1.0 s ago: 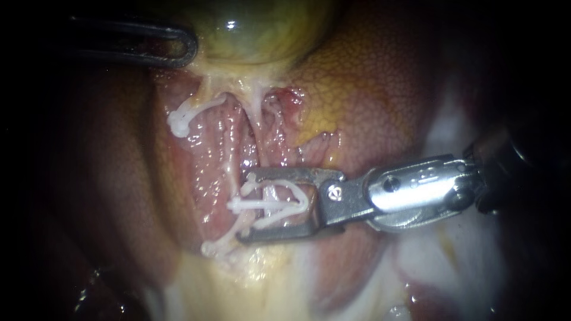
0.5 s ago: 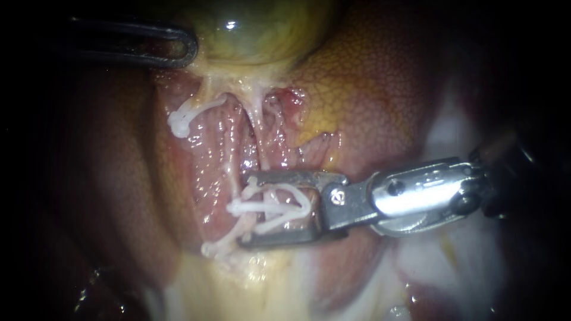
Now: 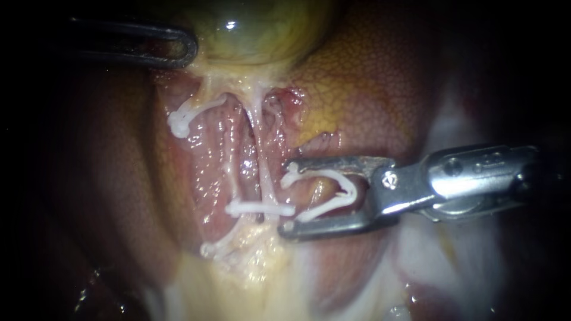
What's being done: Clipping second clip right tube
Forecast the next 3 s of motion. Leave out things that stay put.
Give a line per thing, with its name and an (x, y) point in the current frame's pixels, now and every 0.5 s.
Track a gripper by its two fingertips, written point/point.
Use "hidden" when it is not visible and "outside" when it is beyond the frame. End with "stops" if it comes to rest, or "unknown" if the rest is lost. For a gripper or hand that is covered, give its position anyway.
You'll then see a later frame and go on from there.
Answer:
white surgical clip: (320, 193) (322, 187) (300, 180) (274, 185) (261, 189) (258, 188) (257, 182)
right gripper: (287, 166)/(280, 230) (292, 162)/(284, 221) (271, 161)/(263, 212) (238, 168)/(240, 217) (224, 172)/(228, 222) (219, 175)/(223, 220) (214, 179)/(216, 202)

